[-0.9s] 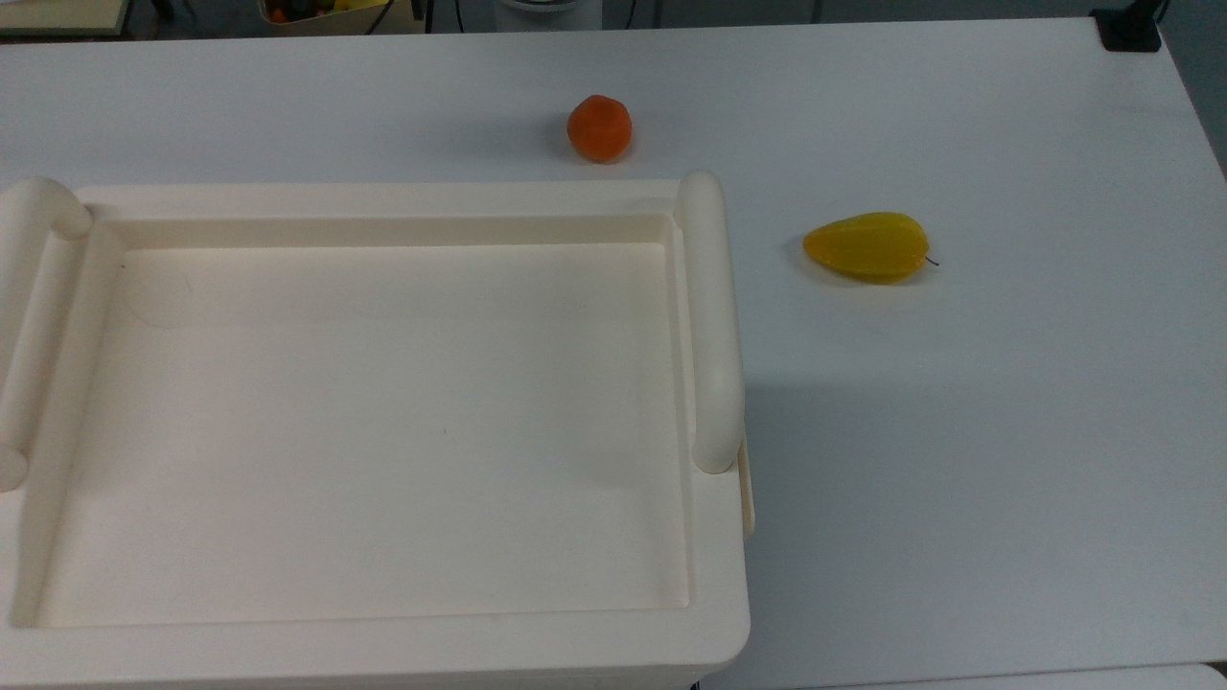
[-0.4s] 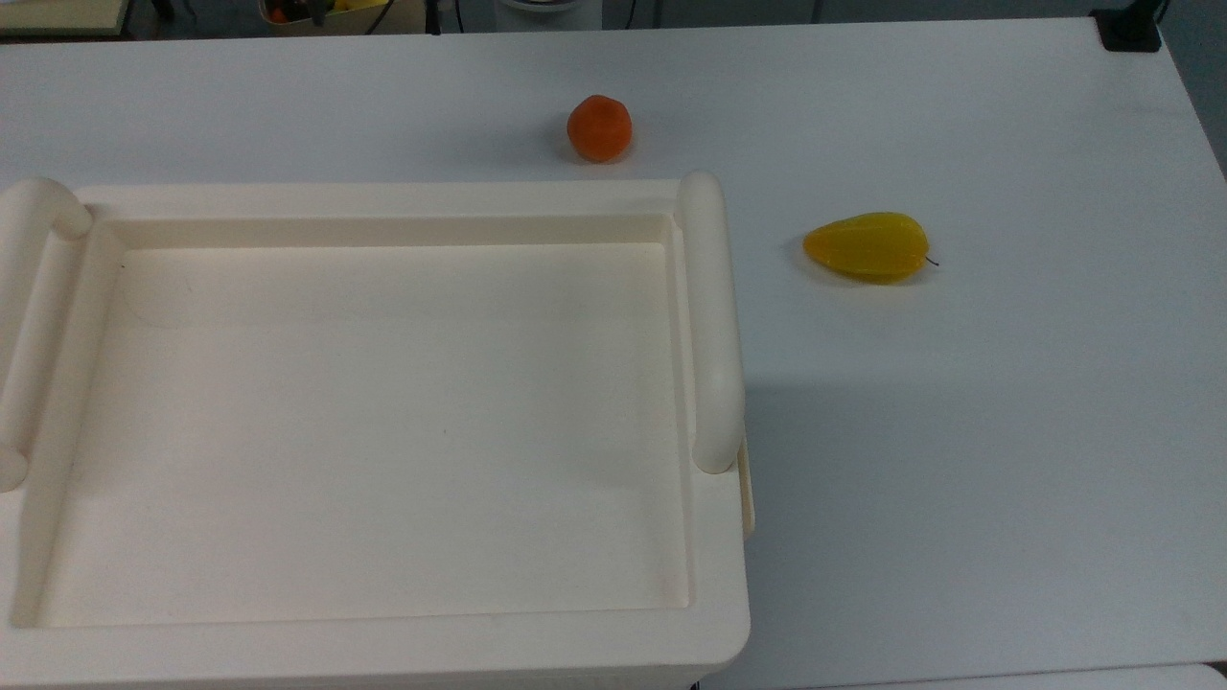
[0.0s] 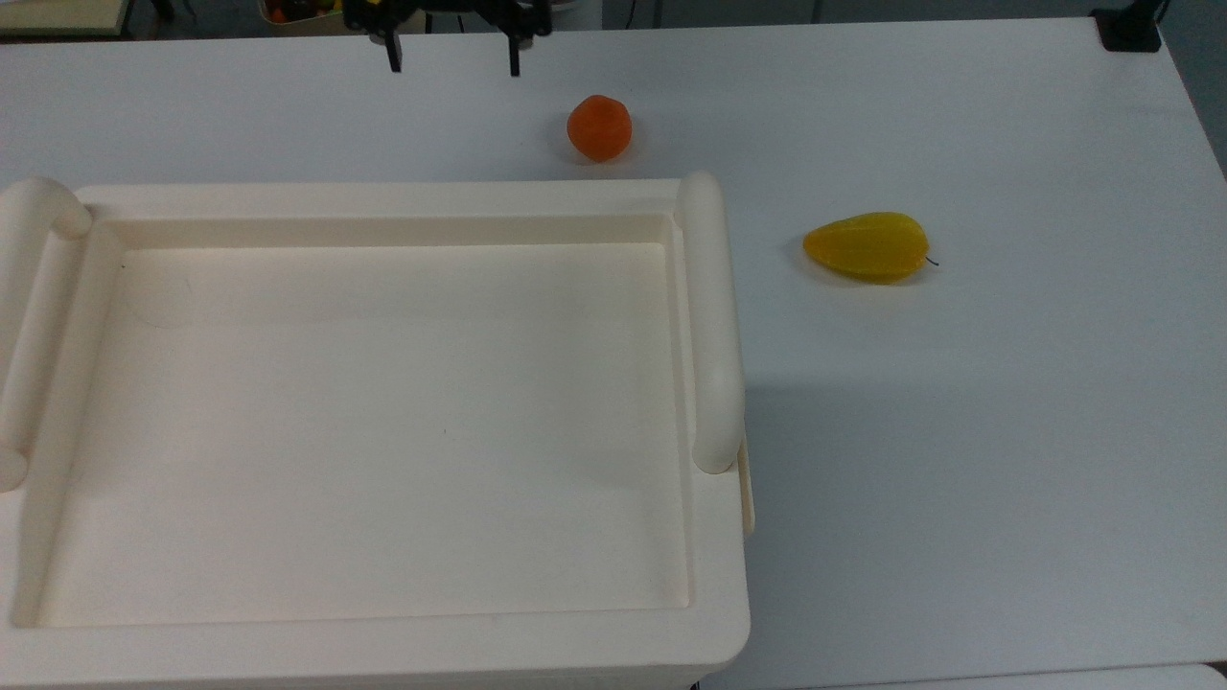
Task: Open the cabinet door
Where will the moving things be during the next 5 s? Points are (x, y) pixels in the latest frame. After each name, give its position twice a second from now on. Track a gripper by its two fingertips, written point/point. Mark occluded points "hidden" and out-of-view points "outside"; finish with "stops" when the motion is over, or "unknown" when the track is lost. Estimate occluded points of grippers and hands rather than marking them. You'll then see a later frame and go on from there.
cream plastic cabinet door: hidden hidden hidden hidden hidden hidden hidden hidden (414, 220) (405, 208) (397, 196)
gripper: (402, 67)/(509, 71) (485, 184)/(602, 189) (517, 237)/(642, 241) (523, 267)/(628, 272) (551, 275)/(615, 278) (575, 276)/(614, 278) (591, 271)/(611, 272) (584, 231)/(604, 232) (523, 161)/(589, 168) (465, 38)/(586, 51) (504, 47)/(638, 54)

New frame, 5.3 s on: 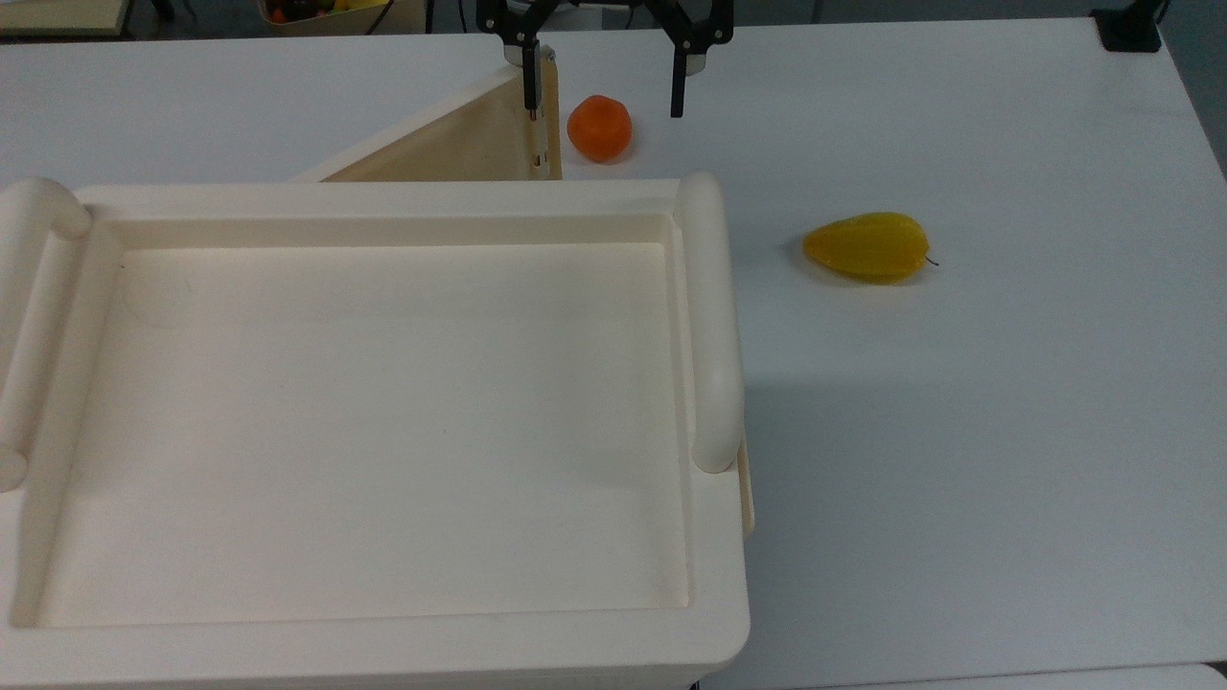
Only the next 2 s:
cream plastic cabinet door: (393, 192) (344, 164) (232, 140) (203, 144) (226, 140)
gripper: (537, 107)/(668, 115) (489, 91)/(612, 107) (439, 39)/(560, 54) (421, 61)/(530, 72) (415, 72)/(520, 83)

